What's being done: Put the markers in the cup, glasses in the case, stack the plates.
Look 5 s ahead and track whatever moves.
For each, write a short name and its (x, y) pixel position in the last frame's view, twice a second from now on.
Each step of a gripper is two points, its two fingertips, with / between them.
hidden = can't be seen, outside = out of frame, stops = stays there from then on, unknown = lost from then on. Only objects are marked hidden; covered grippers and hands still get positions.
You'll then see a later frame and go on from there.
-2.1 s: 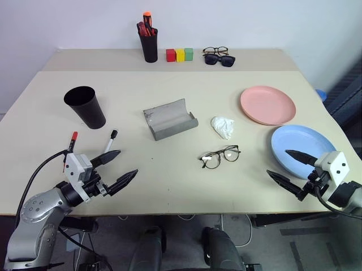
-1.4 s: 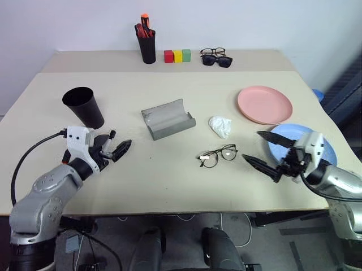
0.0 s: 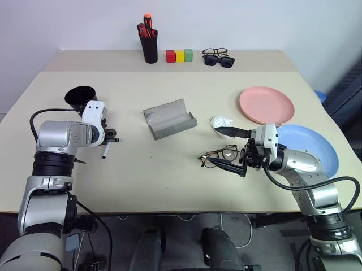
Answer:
white marker with black cap: (109, 145) (107, 78) hidden hidden hidden (83, 104) (83, 104) (84, 103) (87, 102) hidden hidden
red and black marker: hidden hidden hidden (68, 151) hidden (67, 151) (67, 151) (90, 143) (127, 128) (78, 59) (68, 72)
left gripper: (105, 137)/(114, 138) (109, 63)/(115, 65) (79, 44)/(91, 43) (70, 67)/(94, 65) (75, 88)/(101, 87) (50, 137)/(70, 133) (61, 141)/(75, 140) (89, 130)/(99, 131) (132, 115)/(135, 118) (74, 51)/(79, 51) (63, 63)/(68, 63)
right gripper: (214, 129)/(206, 158) (213, 124)/(204, 151) (211, 123)/(201, 149) (209, 124)/(200, 150) (206, 125)/(198, 150) (201, 125)/(193, 151) (199, 122)/(190, 148) (199, 121)/(190, 148) (200, 122)/(191, 148) (205, 113)/(192, 137) (206, 111)/(193, 135)

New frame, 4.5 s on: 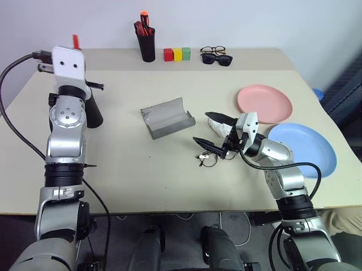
white marker with black cap: hidden hidden hidden (82, 103) (84, 102) (84, 102) (86, 102) (90, 101) stops
red and black marker: (78, 59) (68, 72) (78, 87) (87, 101) (89, 100) (89, 100) (91, 99) (94, 98) stops
gray glasses case: (167, 119) (167, 119) (167, 119) (167, 119) (169, 119) (170, 130) (172, 146) (181, 148) (176, 146) stops
thin-framed eyeglasses: (218, 155) (218, 155) (217, 155) (217, 155) (218, 155) (218, 155) (222, 155) (229, 154) (231, 153) stops
left gripper: (74, 51)/(79, 51) (63, 63)/(68, 63) (108, 78)/(117, 82) (156, 100)/(167, 108) (170, 124)/(176, 132) (171, 142)/(174, 146) (169, 162)/(173, 166) (178, 164)/(181, 167) (173, 161)/(176, 164) (176, 161)/(178, 164) (176, 161)/(180, 164)
right gripper: (205, 113)/(192, 137) (206, 111)/(193, 135) (218, 120)/(204, 144) (235, 130)/(220, 153) (254, 136)/(235, 158) (256, 138)/(236, 159) (252, 136)/(233, 158) (250, 135)/(231, 157) (254, 140)/(235, 162) (270, 156)/(251, 179) (277, 160)/(259, 182)

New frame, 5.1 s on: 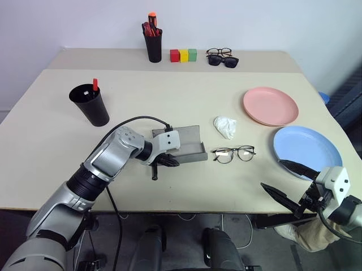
white marker with black cap: (90, 100) (90, 101) (88, 101) (89, 101) (85, 102) (83, 103) stops
red and black marker: (95, 98) (94, 98) (92, 99) (94, 99) (90, 100) (88, 101) stops
gray glasses case: (179, 145) (178, 145) (176, 145) (177, 145) (174, 145) (173, 145) stops
thin-framed eyeglasses: (234, 154) (234, 154) (232, 154) (233, 154) (230, 153) (229, 153) (228, 152) (228, 152) (227, 152) (227, 152) (227, 147)
blue plate: (308, 154) (308, 154) (306, 153) (307, 153) (304, 151) (302, 150) stops
left gripper: (176, 161)/(180, 164) (175, 152)/(177, 170) (170, 147)/(173, 170) (153, 151)/(159, 176) (150, 158)/(156, 184) (149, 161)/(156, 188) (149, 163)/(155, 190) (149, 165)/(151, 194) (149, 167)/(149, 197) stops
right gripper: (278, 160)/(260, 183) (271, 156)/(254, 179) (250, 140)/(240, 165) (237, 134)/(235, 159) (231, 135)/(234, 160) (228, 135)/(233, 158) (227, 136)/(233, 158) (227, 136)/(232, 159) (226, 137)/(232, 159) (225, 139)/(230, 157) (223, 140)/(226, 149)

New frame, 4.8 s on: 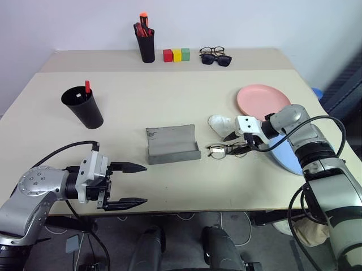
white marker with black cap: (83, 103) (79, 105) (76, 106) (76, 106) (76, 106) (76, 106) (88, 102) (89, 100) (88, 101) (92, 100) (91, 100)
red and black marker: (88, 101) (84, 103) (81, 103) (81, 103) (81, 103) (81, 103) (93, 99) (94, 98) (93, 99) (96, 98) (96, 98)
gray glasses case: (173, 145) (170, 145) (169, 145) (169, 145) (170, 145) (171, 146) (179, 145) (180, 145) (180, 145) (190, 149) (194, 146)
thin-framed eyeglasses: (227, 150) (226, 142) (208, 133) (174, 126) (173, 138) (172, 151) (180, 150) (181, 150) (181, 151) (188, 153) (192, 145)
blue plate: (300, 149) (298, 148) (297, 146) (298, 146) (298, 146) (298, 146) (307, 152) (308, 153) (307, 153) (310, 154) (310, 155)
crumpled white tissue: (220, 125) (217, 125) (216, 124) (216, 124) (216, 124) (216, 124) (224, 126) (225, 126) (224, 126) (227, 127) (227, 127)
left gripper: (148, 169)/(148, 200) (147, 168)/(148, 198) (149, 169)/(150, 199) (151, 171)/(152, 201) (150, 171)/(152, 202) (150, 172)/(152, 203) (140, 123)/(151, 143) (156, 110)/(158, 112) (162, 149)/(163, 152) (171, 147)/(171, 151) (179, 122)/(180, 125)
right gripper: (222, 141)/(227, 154) (223, 140)/(225, 142) (208, 130)/(209, 133) (174, 123)/(175, 126) (174, 131)/(176, 140) (174, 139)/(176, 154) (230, 138)/(224, 154) (267, 169)/(255, 185) (270, 165)/(257, 179) (269, 154)/(255, 166) (267, 151)/(253, 163)

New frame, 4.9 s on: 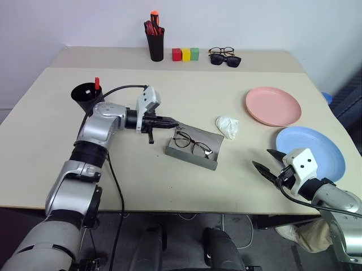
white marker with black cap: (92, 100) (91, 100) (90, 100) (90, 100) (90, 100) (90, 100) (87, 102) (84, 103) (82, 104) (80, 105) (79, 105)
red and black marker: (96, 98) (96, 98) (95, 98) (95, 98) (95, 99) (95, 99) (92, 100) (89, 100) (87, 101) (84, 103) (84, 103)
gray glasses case: (195, 146) (194, 147) (193, 150) (192, 151) (192, 153) (191, 154) (189, 154) (187, 154) (186, 154) stops
blue plate: (311, 155) (310, 154) (309, 154) (309, 154) (309, 154) (308, 154) (296, 123) (283, 91) (272, 97) (264, 100) (262, 101)
crumpled white tissue: (227, 127) (227, 127) (226, 126) (226, 127) (225, 127) (225, 127) (223, 126) (221, 126) (219, 125) (217, 125) (219, 119)
left gripper: (178, 122)/(178, 125) (185, 123)/(185, 126) (189, 126)/(190, 129) (195, 126)/(197, 138) (201, 127)/(204, 146) (206, 128)/(209, 152) (204, 129)/(210, 153) (202, 130)/(210, 154) (185, 131)/(196, 154) (169, 132)/(181, 155) (164, 133)/(177, 154)
right gripper: (266, 150)/(252, 161) (269, 159)/(255, 170) (272, 167)/(258, 180) (276, 164)/(265, 173) (279, 161)/(272, 167) (283, 157)/(278, 159) (273, 128)/(268, 130) (262, 99)/(258, 102) (243, 109)/(237, 114) (224, 118)/(215, 126) (223, 116)/(215, 119)

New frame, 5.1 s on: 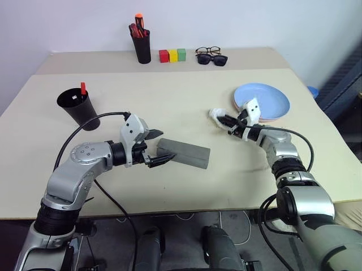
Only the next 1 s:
crumpled white tissue: (219, 118) (262, 82) (259, 108)
left gripper: (164, 133)/(176, 154) (166, 125)/(181, 145) (151, 110)/(172, 124)
right gripper: (223, 115)/(217, 117) (263, 83)/(253, 85) (272, 88)/(255, 97)

